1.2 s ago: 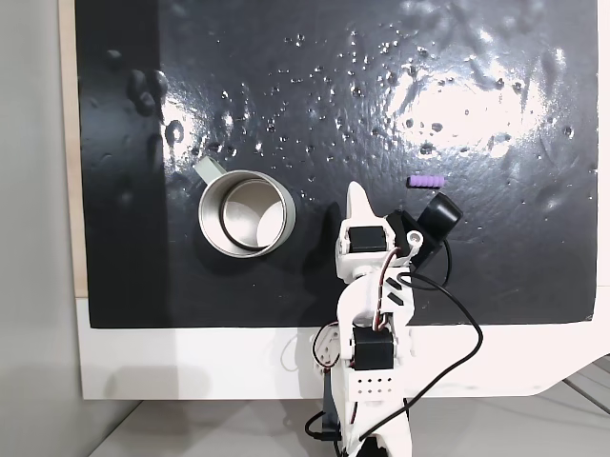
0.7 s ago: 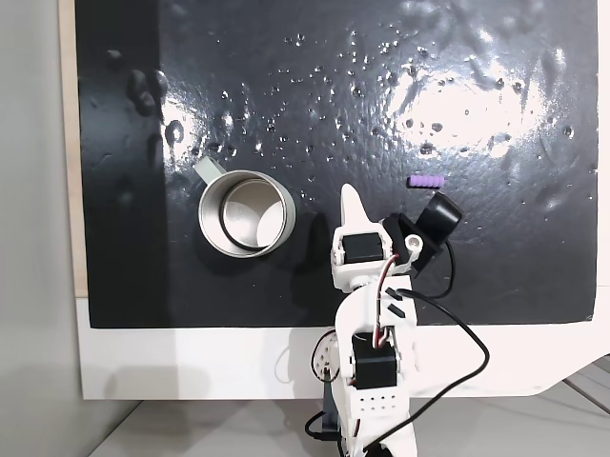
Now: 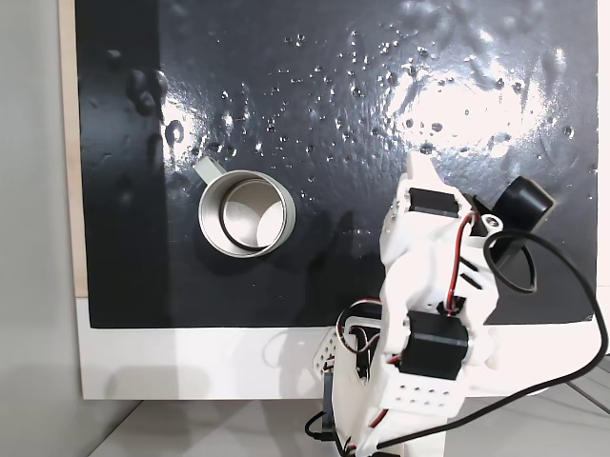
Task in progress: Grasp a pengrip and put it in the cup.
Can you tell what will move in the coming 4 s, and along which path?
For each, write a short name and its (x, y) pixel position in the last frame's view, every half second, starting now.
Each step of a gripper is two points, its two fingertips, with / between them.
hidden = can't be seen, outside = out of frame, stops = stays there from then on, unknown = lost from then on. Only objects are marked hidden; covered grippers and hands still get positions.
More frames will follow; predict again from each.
purple pen grip: hidden (426, 181) (426, 181) (426, 181) (425, 189) (423, 195) (420, 198) hidden hidden
gripper: (412, 174)/(419, 159) (438, 189)/(459, 135) (446, 199)/(459, 150) (434, 203)/(440, 163) (433, 200)/(434, 194) (434, 200)/(434, 198) (433, 199)/(433, 197) (315, 198)/(315, 196) (254, 227)/(253, 225)

